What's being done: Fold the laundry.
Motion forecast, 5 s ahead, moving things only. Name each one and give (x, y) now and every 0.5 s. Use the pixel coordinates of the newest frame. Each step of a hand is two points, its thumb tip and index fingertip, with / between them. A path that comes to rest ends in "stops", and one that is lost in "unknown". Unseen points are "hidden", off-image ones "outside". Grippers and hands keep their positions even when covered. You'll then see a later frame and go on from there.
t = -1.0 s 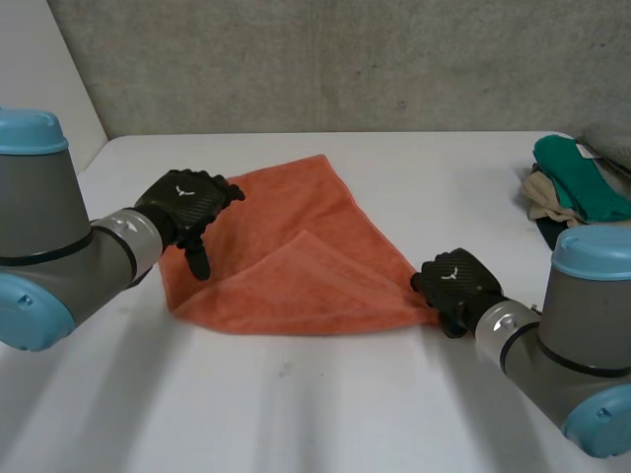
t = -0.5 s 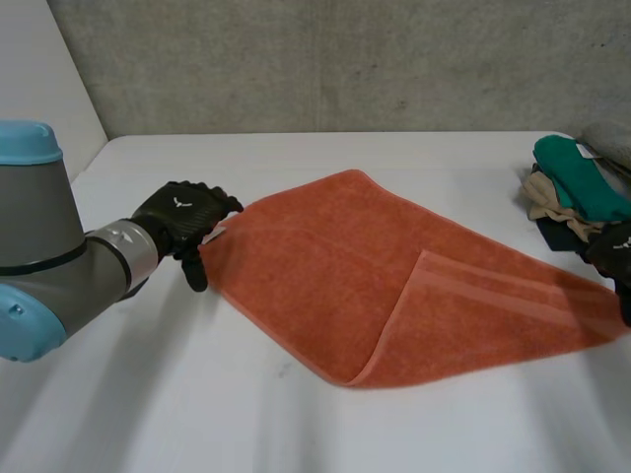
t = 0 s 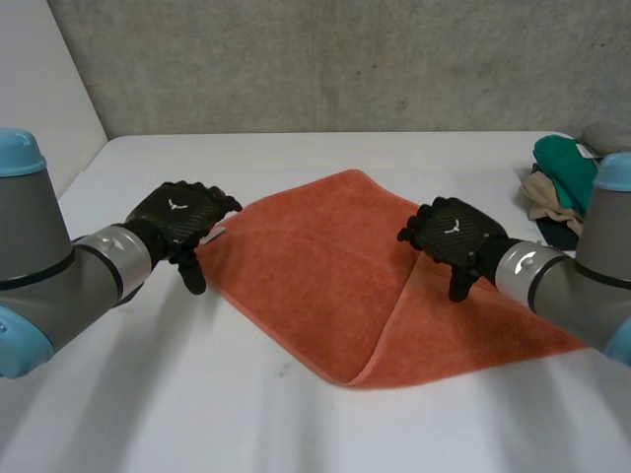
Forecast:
orange towel: (382, 285) (382, 285) (398, 243) (415, 178) (406, 190) (329, 206) (338, 239) (347, 272) (348, 281) stops
left robot hand: (198, 292)/(240, 209) (193, 292)/(235, 209) (196, 304)/(233, 226) (192, 281)/(218, 218) (105, 163)/(116, 145) (102, 126)/(112, 106) (118, 177)/(132, 156) (133, 228)/(151, 205) (165, 245)/(188, 205) (168, 250)/(202, 183) (159, 247)/(193, 183)
right robot hand: (456, 299)/(399, 237) (454, 301)/(413, 258) (466, 187)/(445, 160) (513, 52)/(505, 24) (589, 61)/(586, 32) (519, 118)/(504, 91) (526, 181)/(508, 153) (534, 244)/(512, 214) (528, 264)/(510, 226) (514, 260)/(488, 187) (510, 264)/(483, 187)

